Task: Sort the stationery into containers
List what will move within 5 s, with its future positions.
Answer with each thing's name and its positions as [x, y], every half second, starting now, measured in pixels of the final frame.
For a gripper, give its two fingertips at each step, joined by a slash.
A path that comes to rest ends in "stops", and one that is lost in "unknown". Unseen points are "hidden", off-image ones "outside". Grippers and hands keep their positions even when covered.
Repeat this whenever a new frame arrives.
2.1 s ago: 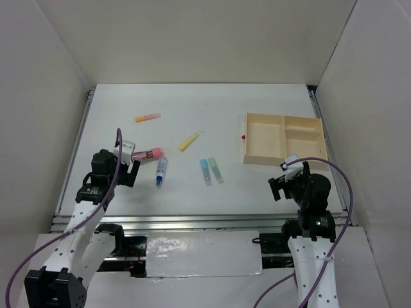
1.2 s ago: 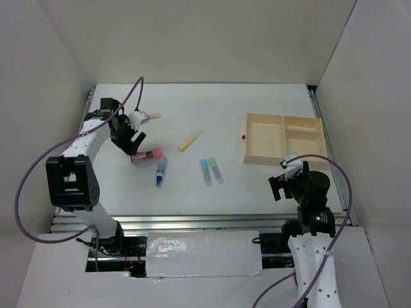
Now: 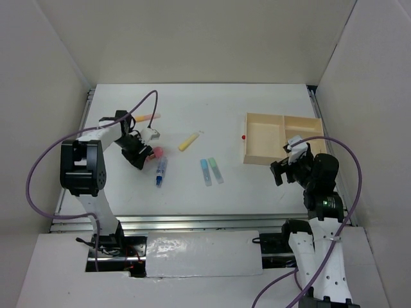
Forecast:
pink-capped clear tube: [148, 155] [162, 134] [185, 155] [189, 161] [190, 163] [201, 158] [229, 144] hidden [299, 145] [303, 146] [301, 148]
robot's left gripper: [136, 161]/[142, 168] [150, 141]/[156, 147] [174, 167]/[178, 168] [177, 175]/[180, 177] [176, 178]/[180, 179] [178, 174]/[181, 177] [175, 171]/[180, 175] [176, 170]/[180, 174] [174, 168]/[179, 172] [175, 169]/[180, 171] [167, 165]/[176, 168]
robot's right gripper: [271, 167]/[291, 155] [254, 152]/[267, 134] [208, 164]/[209, 140] [191, 183]/[184, 166] [182, 177]/[177, 166] [191, 169]/[187, 158] [248, 146]/[249, 134] [289, 143]/[295, 132] [288, 146]/[293, 137] [294, 146]/[301, 138] [292, 147]/[300, 141]

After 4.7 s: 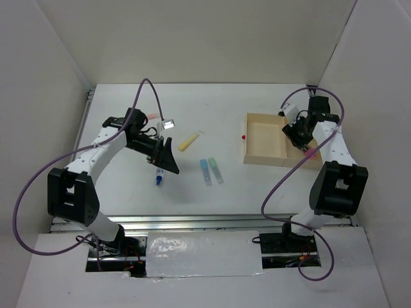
blue-capped clear glue bottle: [161, 171] [161, 171] [161, 171] [161, 171] [161, 170] [166, 165] [178, 156] [185, 152] [196, 142] [232, 125] [288, 118]
robot's left gripper: [173, 169]/[179, 171] [164, 164]/[173, 168] [147, 166]/[163, 169] [148, 166]/[164, 169] [152, 172]/[164, 174] [162, 171]/[168, 172] [180, 154]/[184, 157] [187, 151]/[189, 154] [191, 150]/[193, 152] [183, 142]/[194, 150] [174, 145]/[188, 153]
robot's right gripper: [294, 145]/[301, 138] [293, 149]/[300, 142] [291, 150]/[302, 142] [279, 128]/[294, 120] [247, 130]/[260, 122] [225, 139]/[237, 131] [204, 134]/[212, 125] [187, 137]/[194, 129] [187, 135]/[189, 134] [221, 114]/[226, 108] [294, 119]/[297, 112]

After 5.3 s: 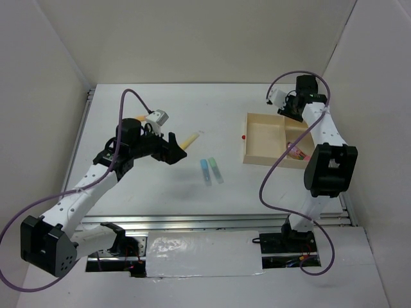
yellow highlighter: [189, 142] [189, 142] [189, 142] [189, 142] [189, 142] [189, 142] [191, 145] [195, 141] [195, 127] [197, 123] [223, 111]
robot's left gripper: [172, 146]/[187, 153] [169, 147]/[184, 153] [166, 146]/[182, 151] [165, 142]/[180, 147] [178, 135]/[191, 140] [182, 140]/[189, 144] [189, 148]/[193, 150] [193, 139]/[195, 141] [196, 128]/[197, 129] [197, 128]/[198, 129] [187, 127]/[195, 132]
robot's right gripper: [296, 117]/[299, 110] [292, 118]/[294, 111] [292, 117]/[294, 109] [288, 118]/[293, 105] [275, 103]/[287, 90] [257, 125]/[269, 120] [239, 143]/[247, 128] [220, 131]/[230, 120] [198, 121]/[206, 118] [194, 112]/[198, 112] [211, 102]/[214, 100]

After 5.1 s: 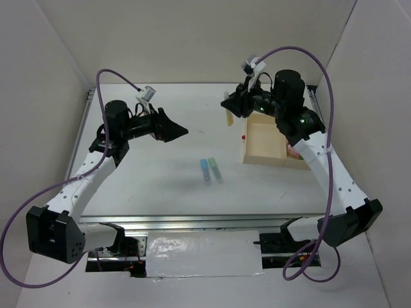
yellow highlighter: [228, 108] [257, 133] [264, 144] [266, 151] [264, 153] stops
orange highlighter: [147, 117] [147, 117] [147, 117] [147, 117] [147, 117] [147, 118] [150, 124] [158, 130] [180, 112] [190, 116] [202, 110]
robot's left gripper: [179, 125]/[188, 130] [161, 135]/[175, 137] [148, 132]/[165, 133] [132, 111]/[147, 118] [136, 107]/[145, 117] [142, 112]/[152, 120] [144, 122]/[148, 126] [154, 138]/[158, 140] [179, 118]/[182, 121] [187, 120]/[190, 122] [188, 119]/[192, 121]
robot's right gripper: [221, 103]/[224, 99] [248, 137]/[249, 132] [255, 145]/[256, 141] [256, 153]/[258, 145] [250, 146]/[254, 136] [245, 124]/[253, 114] [240, 120]/[248, 111] [233, 106]/[242, 103] [203, 95]/[213, 95] [189, 99]/[203, 100] [191, 102]/[192, 102]

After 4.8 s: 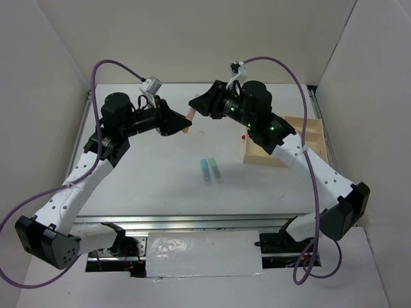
orange highlighter: [191, 114] [222, 103] [261, 124] [266, 136] [264, 143] [265, 148] [265, 149] [265, 149] [265, 149] hidden [265, 149]
blue highlighter: [206, 173] [206, 173] [206, 173] [206, 173] [206, 173] [206, 173] [206, 173] [206, 172] [206, 169] [210, 164] [210, 168]
robot's left gripper: [188, 119]/[192, 121] [174, 117]/[188, 123] [171, 122]/[185, 126] [172, 124]/[186, 127] [172, 126]/[186, 129] [180, 156]/[198, 158] [189, 173]/[205, 175] [199, 175]/[210, 177] [195, 173]/[200, 174] [202, 163]/[206, 164] [206, 175]/[208, 175]
robot's right gripper: [190, 102]/[195, 102] [214, 95]/[217, 93] [254, 123]/[255, 120] [255, 136]/[255, 134] [256, 148]/[257, 143] [254, 147]/[256, 140] [255, 128]/[261, 121] [258, 134]/[266, 128] [258, 136]/[265, 128] [230, 167]/[229, 154] [214, 188]/[208, 178]

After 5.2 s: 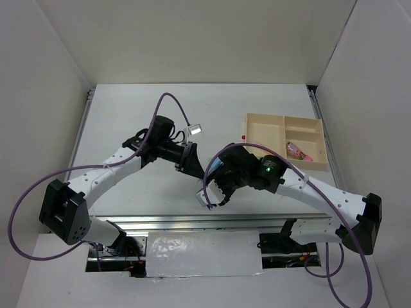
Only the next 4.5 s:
blue highlighter: [209, 171] [213, 172] hidden hidden hidden hidden hidden [263, 139] stops
robot's left gripper: [205, 177]/[207, 178] [205, 180]/[207, 180] [204, 181]/[207, 181] [191, 169]/[202, 170] [185, 158]/[197, 159] [183, 160]/[196, 160] [184, 159]/[197, 158] [181, 158]/[197, 158] [198, 170]/[218, 174] [206, 175]/[224, 179]
robot's right gripper: [215, 188]/[208, 178] [217, 183]/[211, 172] [209, 174]/[207, 171] [250, 136]/[249, 132] [254, 130]/[254, 127] [263, 134]/[264, 131] [264, 143]/[264, 140] [263, 146]/[264, 138] [261, 121]/[267, 113] [261, 124]/[268, 117]

